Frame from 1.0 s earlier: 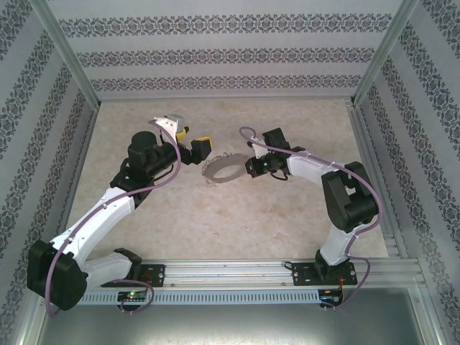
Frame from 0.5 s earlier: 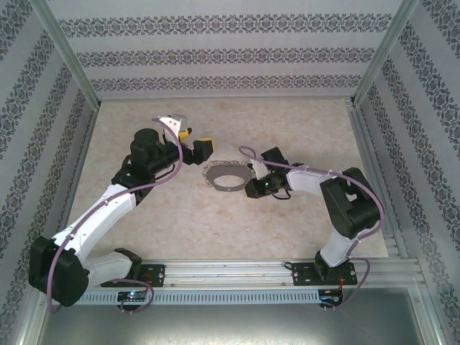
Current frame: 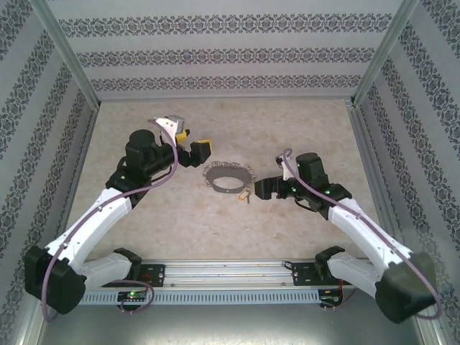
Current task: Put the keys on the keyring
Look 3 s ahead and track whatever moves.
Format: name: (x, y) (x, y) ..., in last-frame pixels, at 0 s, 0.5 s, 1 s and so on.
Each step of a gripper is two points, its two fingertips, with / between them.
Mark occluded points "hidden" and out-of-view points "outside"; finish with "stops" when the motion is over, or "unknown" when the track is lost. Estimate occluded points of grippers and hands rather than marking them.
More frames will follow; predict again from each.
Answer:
robot's left gripper: (190, 132)/(211, 142) (166, 142)/(192, 151) (146, 153)/(173, 158) (141, 158)/(167, 161) (131, 156)/(158, 157) (140, 163)/(165, 165) (140, 158)/(163, 160)
robot's right gripper: (255, 187)/(274, 183) (285, 161)/(311, 163) (321, 167)/(347, 177) (316, 164)/(341, 170) (307, 160)/(332, 164) (299, 159)/(324, 160) (302, 156)/(327, 159)

